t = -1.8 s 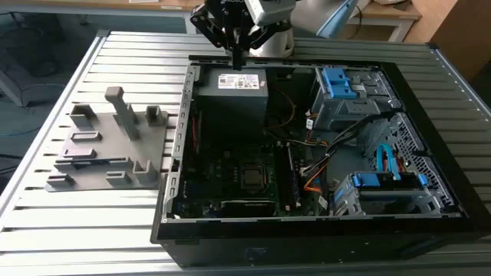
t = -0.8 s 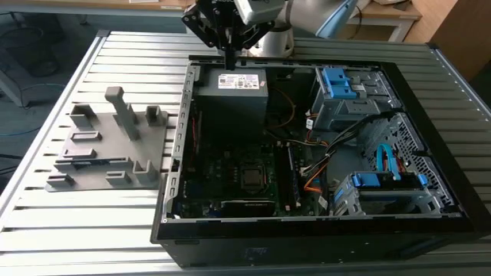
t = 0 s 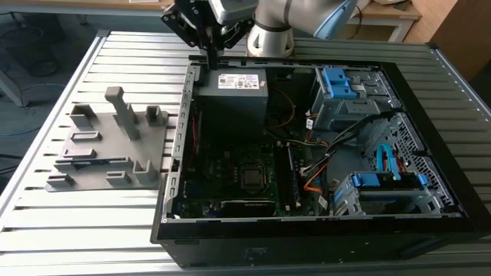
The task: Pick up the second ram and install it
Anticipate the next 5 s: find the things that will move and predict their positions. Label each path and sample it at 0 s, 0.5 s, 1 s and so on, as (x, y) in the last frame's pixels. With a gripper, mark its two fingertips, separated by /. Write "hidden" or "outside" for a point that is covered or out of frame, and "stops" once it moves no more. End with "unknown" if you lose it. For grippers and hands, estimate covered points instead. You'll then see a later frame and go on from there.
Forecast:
gripper: (215, 66)/(215, 66) (207, 66)/(207, 66) (199, 66)/(199, 66) (192, 65)/(192, 65) (186, 65)/(186, 65) (178, 65)/(177, 65) (168, 65)/(168, 65) (159, 65)/(158, 65) (149, 65)/(149, 65) (139, 64)/(139, 64) (129, 64)/(129, 64)

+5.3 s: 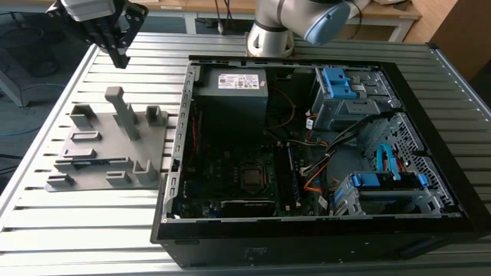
gripper: (123, 64)/(123, 64) (115, 64)/(115, 64) (108, 64)/(108, 64) (100, 64)/(100, 64) (92, 64)/(92, 63) (85, 63)/(85, 63) (77, 63)/(77, 63) (70, 63)/(70, 63) (62, 63)/(62, 63) (54, 63)/(54, 63) (47, 65)/(47, 65)

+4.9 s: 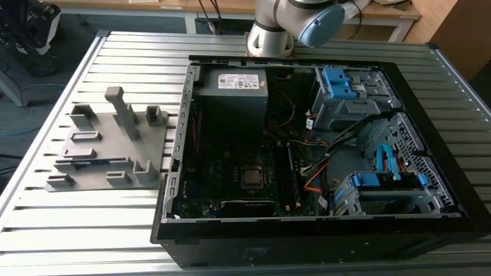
gripper: (48, 64)/(48, 64) (45, 69)/(45, 69) (48, 74)/(48, 74) (52, 79)/(52, 79) (55, 83)/(55, 83) (58, 87)/(58, 87) (60, 91)/(60, 91) (63, 95)/(63, 95) (65, 99)/(65, 99) (68, 103)/(68, 103) (70, 107)/(70, 106)

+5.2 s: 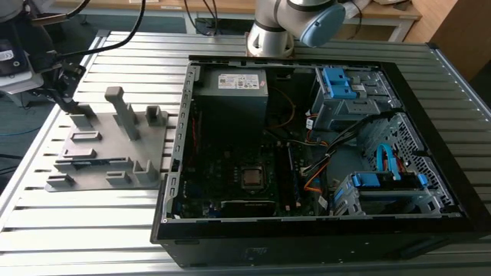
gripper: (71, 108)/(71, 108) (73, 112)/(73, 112) (75, 116)/(75, 116) (75, 120)/(75, 120) (78, 123)/(78, 123) (81, 127)/(81, 127) (81, 133)/(81, 133) (82, 139)/(82, 139) (84, 144)/(84, 144) (89, 147)/(89, 147) (91, 149)/(91, 149)

